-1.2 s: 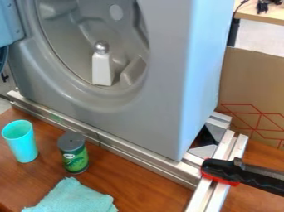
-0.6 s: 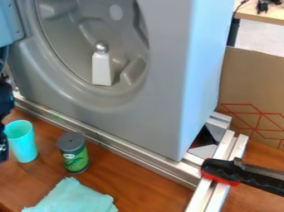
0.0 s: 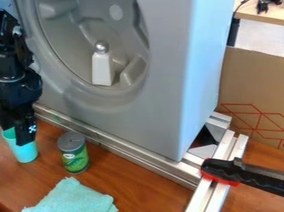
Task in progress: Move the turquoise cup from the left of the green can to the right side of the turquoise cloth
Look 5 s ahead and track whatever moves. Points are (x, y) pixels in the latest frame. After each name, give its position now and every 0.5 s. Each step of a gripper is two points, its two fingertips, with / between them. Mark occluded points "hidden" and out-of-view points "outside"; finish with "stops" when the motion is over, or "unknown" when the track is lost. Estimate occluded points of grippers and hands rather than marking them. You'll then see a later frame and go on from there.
turquoise cup: (20, 141) (20, 141) (18, 141) (16, 141) (21, 143) (38, 145) (55, 147) (106, 177) (133, 191) (144, 195) (141, 198)
black robot gripper: (24, 144)/(6, 129) (28, 145)/(11, 132) (24, 146)/(12, 135) (21, 147)/(13, 139) (26, 149)/(20, 142) (43, 153)/(37, 145) (60, 156)/(54, 148) (112, 189)/(107, 180) (141, 206)/(134, 197) (154, 210)/(146, 201) (152, 206)/(134, 190)

